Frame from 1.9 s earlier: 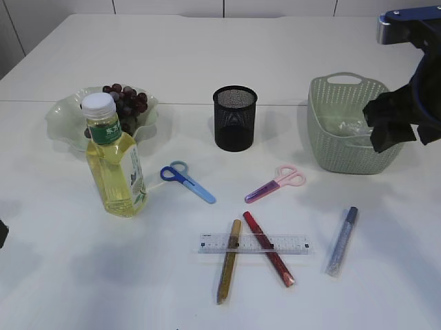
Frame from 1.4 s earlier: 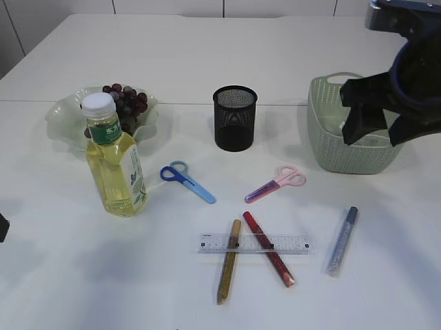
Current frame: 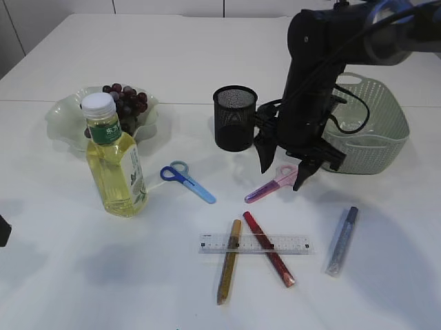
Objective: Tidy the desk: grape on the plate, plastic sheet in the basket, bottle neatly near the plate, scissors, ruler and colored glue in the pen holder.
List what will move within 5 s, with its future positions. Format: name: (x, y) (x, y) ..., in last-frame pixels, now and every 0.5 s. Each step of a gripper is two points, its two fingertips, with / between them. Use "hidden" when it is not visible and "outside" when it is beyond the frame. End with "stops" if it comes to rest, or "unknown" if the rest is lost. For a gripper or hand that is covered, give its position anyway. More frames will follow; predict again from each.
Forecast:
robot's right gripper: (266, 171)/(295, 186) (265, 171)/(291, 187) (263, 180)/(287, 196) (263, 179)/(286, 196) (265, 176)/(287, 193) (265, 179)/(286, 196) (266, 178)/(286, 196) (270, 181)/(291, 198) (269, 181)/(290, 198) (269, 183)/(289, 200) (273, 187)/(286, 197)

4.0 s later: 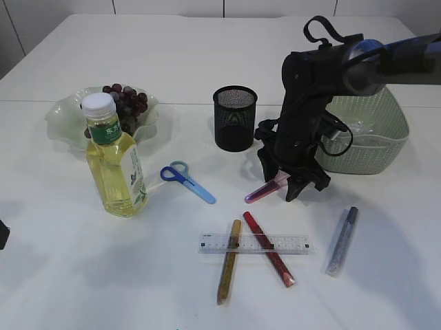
robot's right gripper: (269, 181)/(289, 198) (269, 183)/(289, 200) (273, 187)/(285, 197) (269, 182)/(287, 196) (267, 166)/(288, 182) (268, 169)/(291, 184) (266, 171)/(290, 184) (265, 171)/(289, 184) (265, 182)/(289, 195) stops

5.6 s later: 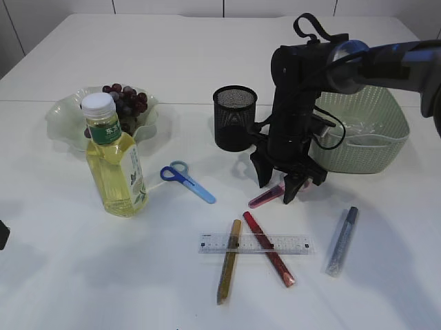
pink scissors: (282, 188) (282, 188) (282, 189) (283, 189) (282, 183) (279, 172) (274, 147) (261, 110) (249, 73) (240, 62) (235, 77)
robot's right gripper: (265, 186)/(287, 200) (269, 188)/(284, 197) (274, 189)/(282, 195) (274, 190)/(282, 195) (273, 186)/(281, 190) (270, 177)/(279, 181) (263, 151)/(273, 155) (248, 101)/(257, 106) (243, 62)/(252, 66) (235, 68)/(243, 69) (231, 83)/(239, 82)

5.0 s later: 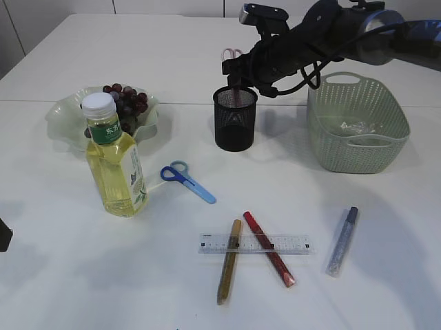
pink scissors: (234, 78) (238, 109) (239, 115) stops
robot's left gripper: outside/(5, 242) outside/(5, 242) outside/(5, 241) outside/(5, 239) outside/(7, 235) outside/(7, 235) outside/(7, 236) outside/(7, 236) outside/(6, 237) outside/(6, 237) outside/(2, 224)
robot's right gripper: (231, 83)/(239, 82) (222, 81)/(241, 81) (219, 73)/(239, 75) (253, 89)/(276, 91) (238, 97)/(262, 95) (234, 99)/(259, 97) (231, 100)/(255, 97) (215, 108)/(239, 103) (207, 124)/(228, 118) (206, 132)/(223, 122) (211, 108)/(232, 100)

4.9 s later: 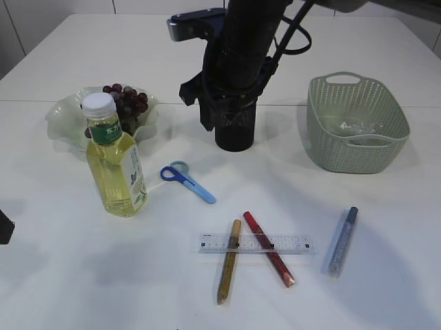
robot's left gripper: outside/(7, 234) outside/(10, 167) (69, 121)/(101, 121) (121, 99)/(152, 101) (169, 116)/(198, 118) (205, 114)/(232, 110) (212, 140)/(237, 132) (204, 146)/(224, 135) (198, 157)/(217, 146) (204, 182)/(221, 170) (203, 184)/(218, 172)
robot's right gripper: (206, 126)/(225, 117) (220, 79)/(243, 71) (239, 73)/(262, 66) (318, 111)/(342, 99) (427, 137)/outside (422, 141)/outside (421, 139)/outside (422, 142)/outside (423, 144)/outside stops

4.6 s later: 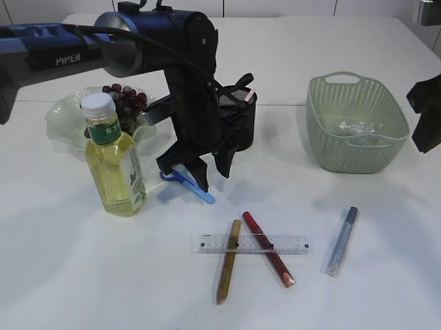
robot's left gripper: (205, 184)/(221, 172) (202, 184)/(216, 172) (198, 193)/(213, 182) (199, 196)/(213, 185) (198, 198)/(211, 187) (199, 198)/(212, 187) (203, 203)/(215, 192) (204, 204)/(215, 193) (197, 199)/(208, 190) (198, 198)/(205, 191) (199, 197)/(204, 192)

